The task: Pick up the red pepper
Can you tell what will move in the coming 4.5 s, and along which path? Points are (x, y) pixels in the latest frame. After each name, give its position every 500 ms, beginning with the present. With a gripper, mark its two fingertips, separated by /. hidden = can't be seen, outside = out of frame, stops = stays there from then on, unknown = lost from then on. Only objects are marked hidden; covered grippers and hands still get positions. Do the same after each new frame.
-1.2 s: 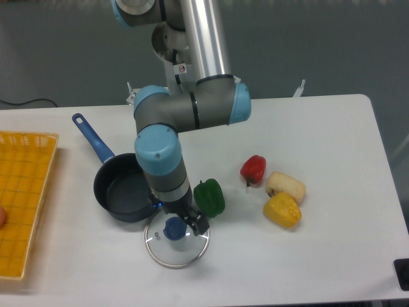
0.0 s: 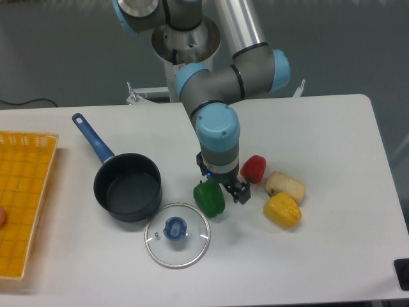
red pepper: (254, 169) (254, 169) (254, 169) (254, 169) (254, 169) (254, 169) (253, 169) (253, 170) (251, 172) (240, 176)
gripper: (238, 200)/(213, 177) (247, 180)/(226, 156) (257, 173)/(235, 150) (268, 171)/(246, 148) (269, 174)/(246, 151) (266, 175)/(243, 154) (264, 177)/(243, 157) (262, 176)/(246, 161) (261, 175)/(249, 164) (249, 181)/(237, 169)

